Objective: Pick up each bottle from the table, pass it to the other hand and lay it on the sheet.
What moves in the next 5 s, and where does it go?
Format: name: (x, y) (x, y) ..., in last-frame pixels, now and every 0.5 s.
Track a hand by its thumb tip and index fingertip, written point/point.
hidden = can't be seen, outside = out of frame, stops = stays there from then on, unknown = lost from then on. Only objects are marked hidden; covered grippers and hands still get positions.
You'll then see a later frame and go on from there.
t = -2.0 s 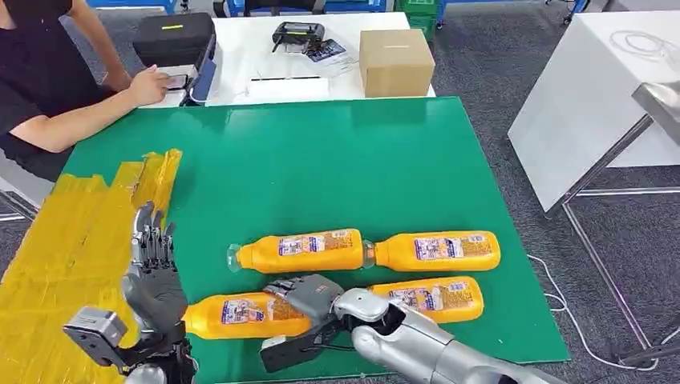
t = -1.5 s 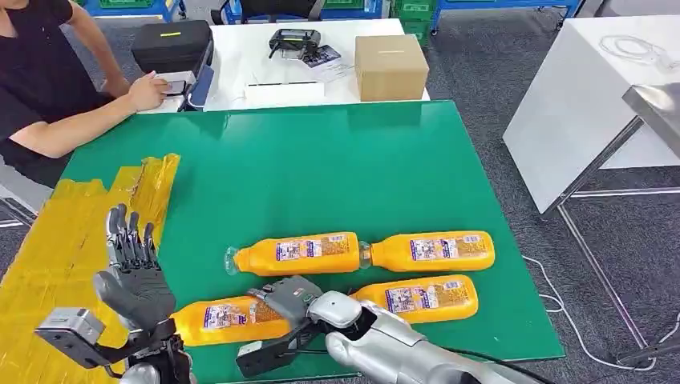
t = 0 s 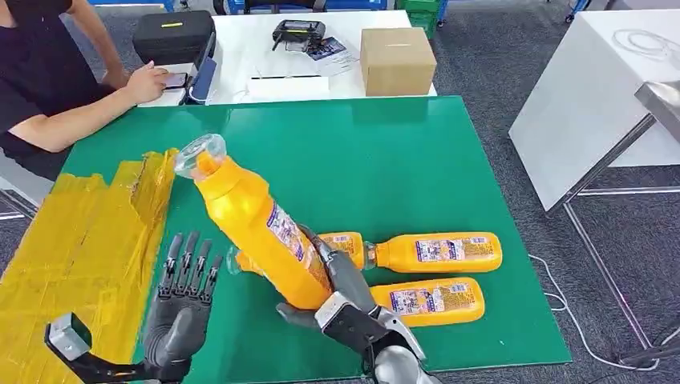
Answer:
orange detergent bottle: (260, 226) (201, 270) (172, 293) (174, 292) (143, 265) (117, 270) (115, 278) (124, 270) (133, 262) (137, 268) (129, 272)
left robot hand: (186, 311)/(177, 234) (189, 310)/(190, 233) (201, 308)/(191, 242) (218, 303)/(196, 252) (167, 293)/(145, 233) (139, 294)/(125, 238) (138, 296)/(128, 247) (137, 292)/(126, 244) (136, 289)/(123, 241) (129, 278)/(128, 227) (114, 261)/(131, 203)
right robot hand: (279, 308)/(301, 227) (248, 332)/(242, 260) (234, 339)/(212, 271) (233, 336)/(218, 271) (269, 296)/(266, 231) (291, 272)/(290, 203) (293, 270)/(295, 205) (291, 272)/(299, 217) (289, 274)/(303, 228) (305, 275)/(314, 231) (312, 274)/(317, 231)
human hand on the left: (152, 62)/(169, 73) (153, 63)/(166, 75) (155, 64)/(165, 77) (155, 65)/(165, 77) (154, 65)/(164, 77) (153, 63)/(164, 77) (145, 59)/(158, 72) (133, 54)/(149, 65) (120, 49)/(140, 58) (93, 175)/(82, 208) (92, 226)/(51, 275)

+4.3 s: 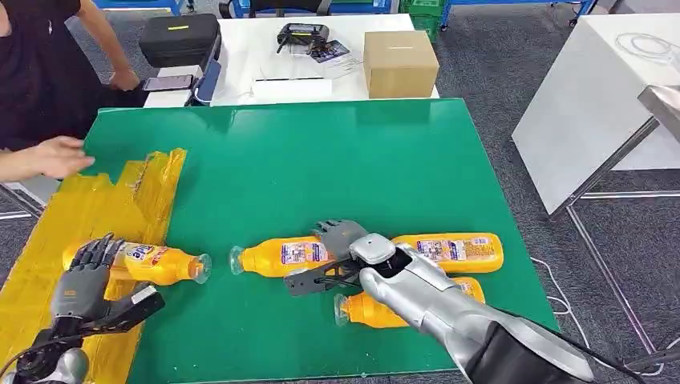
orange detergent bottle: (133, 262) (144, 278) (106, 263) (64, 236) (57, 121) (131, 95) (55, 117) (124, 72) (164, 82) stops
orange detergent bottle: (299, 255) (297, 257) (300, 252) (238, 223) (193, 222) (181, 229) (154, 258) (141, 272) (161, 267) (168, 255) (146, 266)
left robot hand: (136, 286)/(123, 240) (119, 265)/(136, 207) (106, 255)/(124, 198) (124, 291)/(107, 210) (169, 274)/(135, 220) (192, 275)/(152, 228) (184, 278)/(152, 214) (177, 278)/(157, 234) (205, 277)/(175, 233) (211, 258)/(183, 224) (184, 273)/(167, 236)
right robot hand: (302, 275)/(312, 230) (310, 276)/(317, 232) (315, 270)/(319, 230) (274, 263)/(276, 208) (246, 273)/(241, 206) (236, 277)/(232, 211) (213, 297)/(204, 234) (202, 307)/(187, 244) (210, 308)/(200, 241) (210, 311)/(219, 229) (247, 307)/(250, 226)
human hand on the left: (83, 142)/(95, 160) (108, 224)/(64, 279) (68, 229)/(32, 269) (47, 205)/(23, 244) (45, 127)/(94, 151) (111, 116)/(130, 140) (58, 135)/(87, 154) (130, 98)/(152, 115) (154, 99)/(169, 121) (132, 55)/(141, 70) (141, 62)/(150, 77)
human hand on the right: (111, 85)/(133, 89) (109, 87)/(131, 91) (109, 87)/(131, 91) (105, 81)/(126, 86) (106, 80)/(127, 85) (105, 78)/(124, 84) (104, 78)/(124, 83) (74, 25)/(91, 25) (105, 78)/(126, 83) (108, 70)/(127, 78) (109, 76)/(129, 82)

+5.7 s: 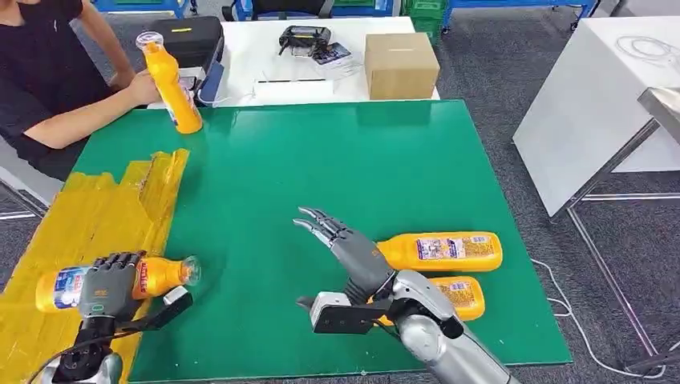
orange detergent bottle: (172, 85) (172, 85) (170, 82) (169, 82) (169, 82) (167, 83) (161, 86) stops
orange detergent bottle: (115, 282) (124, 276) (128, 280) (128, 281) (105, 280) (10, 258) (22, 164) (112, 97) (118, 94) (125, 91) (129, 89)
orange detergent bottle: (413, 303) (416, 303) (417, 303) (417, 303) (417, 303) (414, 302) (392, 294) (331, 287) (274, 257) (217, 228) (166, 230)
left robot hand: (147, 295)/(144, 252) (147, 297)/(148, 253) (102, 290)/(111, 237) (41, 295)/(72, 226) (26, 299)/(64, 225) (26, 294)/(65, 221) (33, 276)/(70, 213) (46, 273)/(83, 215) (111, 267)/(118, 210) (177, 262)/(152, 206) (211, 264)/(175, 197)
right robot hand: (297, 301)/(293, 221) (329, 298)/(315, 224) (383, 329)/(360, 263) (411, 352)/(390, 284) (419, 339)/(406, 274) (431, 326)/(424, 271) (424, 315)/(416, 269) (374, 313)/(360, 267) (320, 297)/(313, 245) (265, 281)/(266, 222) (221, 280)/(220, 224)
human hand on the left: (154, 72)/(163, 87) (151, 67)/(162, 82) (145, 62)/(156, 76) (100, 116)/(107, 132) (70, 232)/(42, 284) outside outside (115, 118)/(136, 136) (118, 106)/(137, 122) (121, 94)/(138, 107) (123, 87)/(138, 99)

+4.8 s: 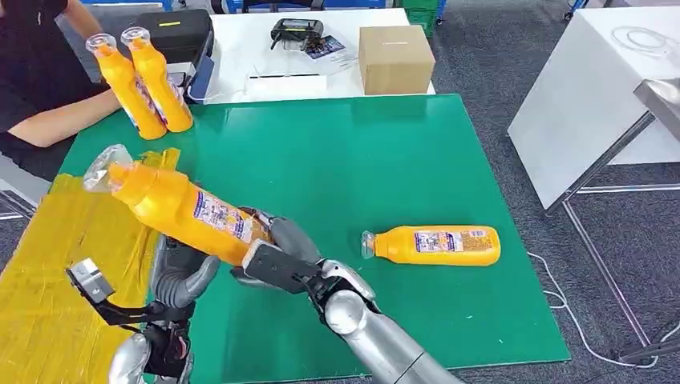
orange detergent bottle: (183, 210) (154, 247) (148, 260) (152, 261) (167, 261) (140, 288) (122, 301) (134, 283) (139, 274) (133, 275) (125, 279)
left robot hand: (216, 259)/(173, 204) (206, 271)/(173, 200) (202, 278)/(171, 219) (193, 281)/(170, 233) (174, 292)/(161, 231) (148, 313)/(142, 259) (131, 321)/(127, 274) (130, 308)/(120, 259) (102, 274)/(94, 219) (87, 256)/(79, 193) (105, 244)/(83, 175)
right robot hand: (233, 272)/(238, 209) (213, 289)/(207, 236) (209, 295)/(201, 244) (227, 297)/(218, 240) (275, 301)/(263, 230) (331, 281)/(323, 206) (378, 264)/(371, 189) (410, 260)/(396, 189) (427, 256)/(421, 197) (442, 261)/(440, 213) (449, 266)/(450, 227)
human hand on the left: (123, 87)/(138, 99) (123, 87)/(138, 99) (123, 87)/(138, 99) (123, 87)/(138, 99) (123, 87)/(138, 99) (123, 86)/(138, 98) (124, 86)/(139, 98) (125, 86)/(140, 98) (81, 137)/(91, 154) (63, 196)/(55, 228) (62, 233)/(38, 278)

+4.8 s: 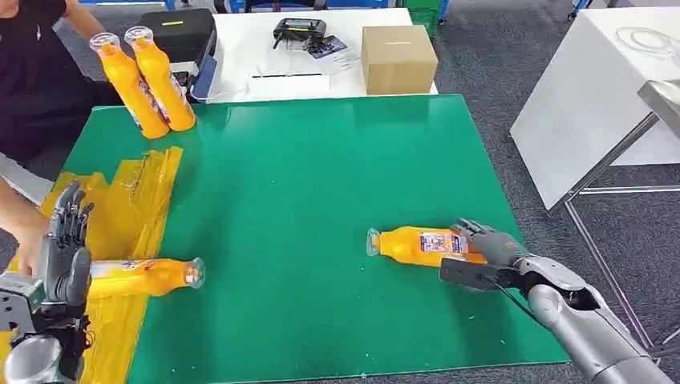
orange detergent bottle: (125, 279) hidden hidden (101, 93) stops
orange detergent bottle: (437, 247) (430, 243) (348, 223) (266, 204) (208, 224) (154, 250) (142, 270) (170, 253) (151, 244) (117, 272) (116, 281)
left robot hand: (83, 250)/(75, 182) (139, 234)/(96, 164) (156, 251)/(117, 182) (172, 267)/(138, 199) (189, 270)/(157, 196) (200, 276)/(168, 199) (198, 282)/(164, 224) (221, 267)/(190, 219) (180, 260)/(159, 216) (135, 287)/(128, 242) (130, 300)/(123, 251)
right robot hand: (450, 267)/(450, 226) (446, 265)/(450, 228) (372, 263)/(378, 212) (297, 260)/(306, 195) (251, 271)/(251, 212) (210, 288)/(200, 232) (200, 304)/(184, 244) (205, 299)/(203, 236) (225, 285)/(236, 213) (252, 266)/(251, 197) (261, 257)/(252, 193)
human hand on the left: (62, 233)/(38, 278) outside outside (108, 119)/(133, 141) (90, 131)/(91, 160) (75, 140)/(58, 175) (73, 139)/(59, 174) (75, 135)/(61, 170) stops

